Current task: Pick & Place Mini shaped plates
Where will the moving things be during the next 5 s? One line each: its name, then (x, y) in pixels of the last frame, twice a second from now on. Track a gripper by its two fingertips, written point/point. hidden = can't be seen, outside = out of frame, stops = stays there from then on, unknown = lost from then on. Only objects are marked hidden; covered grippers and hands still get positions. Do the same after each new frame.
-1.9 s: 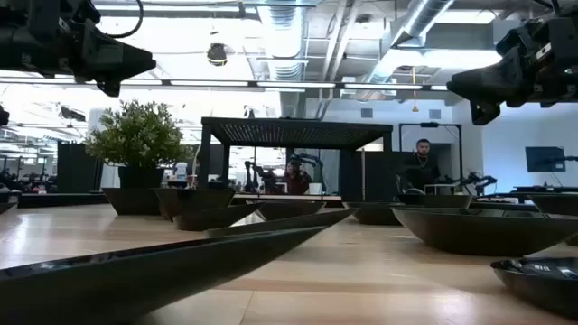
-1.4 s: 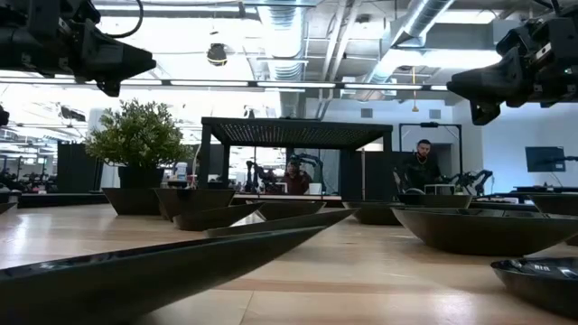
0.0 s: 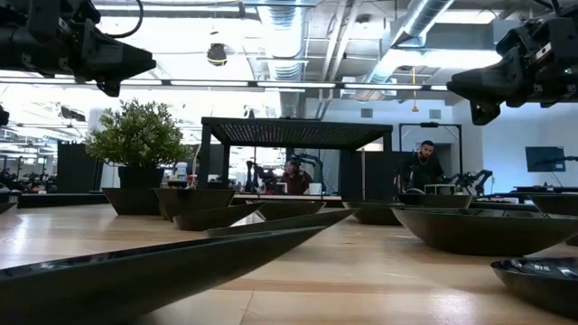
robot's left gripper: (155, 65)/(151, 59) (155, 65)/(151, 59) (155, 64)/(151, 59) (155, 65)/(151, 59) (155, 65)/(151, 59) (155, 47)/(152, 40) (154, 34)/(151, 26) (158, 23)/(153, 15) (187, 39)/(183, 31) (243, 40)/(240, 31) (234, 104)/(232, 99)
robot's right gripper: (449, 83)/(445, 88) (449, 83)/(445, 88) (449, 83)/(445, 88) (449, 83)/(445, 88) (449, 83)/(445, 88) (449, 83)/(445, 89) (449, 83)/(445, 88) (448, 76)/(444, 82) (447, 71)/(443, 77) (460, 15)/(454, 23) (427, 14)/(413, 33)

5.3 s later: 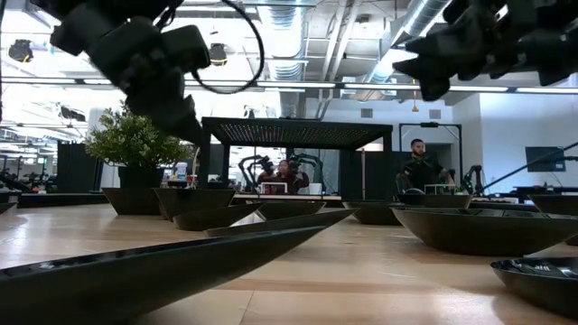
small black square bowl: (194, 204) (194, 204) (197, 204) (198, 204) (241, 148) (264, 85) (244, 88) (236, 111) (237, 115) stops
robot's left gripper: (209, 153)/(206, 149) (199, 190)/(193, 184) (194, 194)/(190, 191) (193, 196)/(191, 195) (213, 170)/(212, 170) (263, 39)/(263, 39) (227, 98)/(227, 99) (230, 99)/(230, 99) (237, 100)/(237, 103) (242, 33)/(240, 30) (190, 81)/(184, 77)
robot's right gripper: (402, 51)/(391, 67) (388, 69)/(379, 82) (383, 48)/(374, 62) (382, 47)/(373, 61) (382, 47)/(374, 61) (382, 48)/(374, 61) (382, 49)/(374, 62) (381, 49)/(374, 61) (381, 48)/(374, 60) (381, 50)/(372, 64) (352, 113)/(350, 118)

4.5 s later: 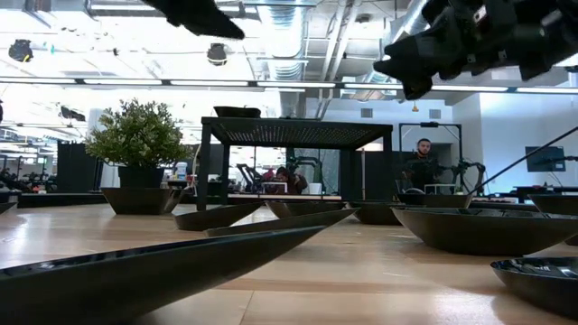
small black square bowl: (141, 200) (141, 200) (144, 200) (153, 200) (154, 200) (156, 200) (206, 103) (243, 39) (235, 89) (233, 100) (233, 105)
robot's left gripper: (242, 33)/(240, 30) (190, 81)/(184, 77) (124, 182)/(118, 184) (141, 183)/(136, 188) (150, 183)/(143, 190) (145, 195)/(142, 197) (202, 93)/(202, 93) (240, 38)/(240, 38) (234, 87)/(234, 87) (228, 93)/(228, 94) (255, 54)/(255, 53)
robot's right gripper: (381, 50)/(372, 64) (352, 113)/(350, 118) (349, 147)/(348, 149) stops

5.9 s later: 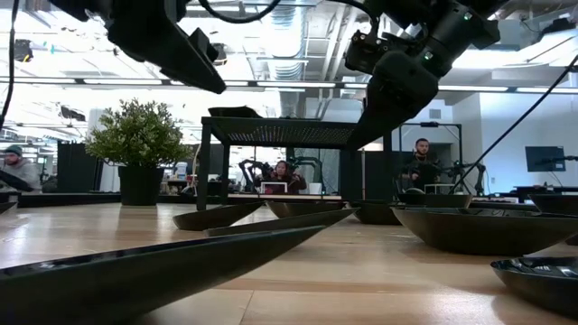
small black square bowl: (434, 209) (434, 209) (434, 209) (434, 209) (435, 209) (372, 149) (313, 87) (304, 72) (295, 71) (294, 69) (296, 61)
robot's left gripper: (226, 92)/(214, 84) (238, 94)/(231, 90) (240, 92)/(234, 87) (242, 89)/(237, 84) (245, 86)/(239, 80) (271, 28)/(260, 23) (279, 59)/(262, 52) (281, 61)/(274, 58) (276, 58)/(276, 58) (278, 58)/(277, 58) (297, 54)/(297, 54)
robot's right gripper: (344, 150)/(345, 151) (401, 159)/(399, 160) (452, 195)/(451, 190) (438, 204)/(440, 201) (445, 206)/(445, 206) (393, 141)/(393, 141) (336, 72)/(336, 72) (337, 70)/(337, 70) (331, 72)/(330, 72) (323, 63)/(312, 65) (391, 31)/(372, 33)

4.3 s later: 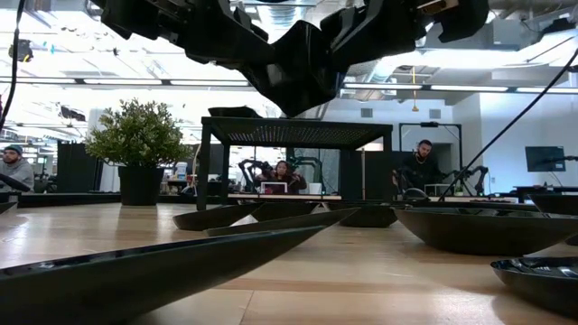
small black square bowl: (293, 70) (296, 68) (294, 51) (243, 89) (235, 106) (234, 113) stops
small black square bowl: (569, 210) (569, 210) (569, 210) (569, 210) (569, 210) (569, 210) (569, 210) (569, 210) (569, 210) (568, 210) (544, 183)
robot's left gripper: (277, 58)/(277, 58) (283, 53)/(283, 53) (289, 46)/(289, 46) (224, 84)/(224, 84) (231, 100)/(230, 100) (244, 58)/(242, 59) (232, 34)/(226, 33) (226, 48)/(220, 46) (229, 44)/(223, 42) (230, 42)/(225, 40) (231, 26)/(224, 22)
robot's right gripper: (327, 61)/(320, 63) (335, 37)/(321, 34) (425, 37)/(411, 40) (399, 57)/(394, 59) (396, 71)/(390, 72) (375, 74)/(370, 75) (377, 82)/(371, 89) outside/(558, 147) outside outside outside

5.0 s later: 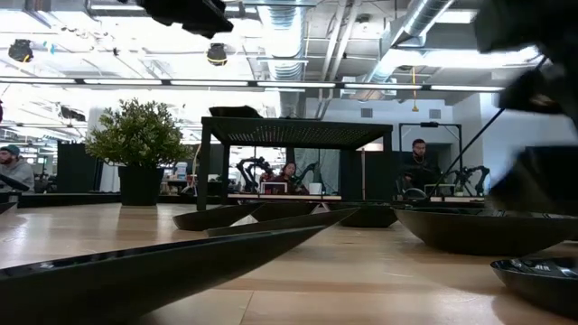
small black square bowl: (544, 183) (430, 141) (336, 105) (320, 96) (312, 98) (303, 95) (295, 94) (295, 60) (256, 55) (236, 88) (236, 107)
robot's left gripper: (231, 26)/(224, 22) (271, 36)/(261, 34) (303, 65)/(289, 64) (301, 74)/(292, 72) (299, 74)/(292, 73) (295, 75)/(293, 74) (294, 76)/(293, 76) (315, 54)/(315, 54) (248, 34)/(248, 34) (243, 87)/(242, 87) (243, 90)/(242, 93)
robot's right gripper: outside (394, 97)/(393, 97) (355, 103)/(354, 103) (337, 95)/(337, 95) (333, 100)/(332, 100) (326, 93)/(325, 93) (320, 82)/(309, 79) (402, 1)/(392, 1) (421, 86)/(420, 85) (405, 82)/(404, 81) (405, 82)/(404, 81)

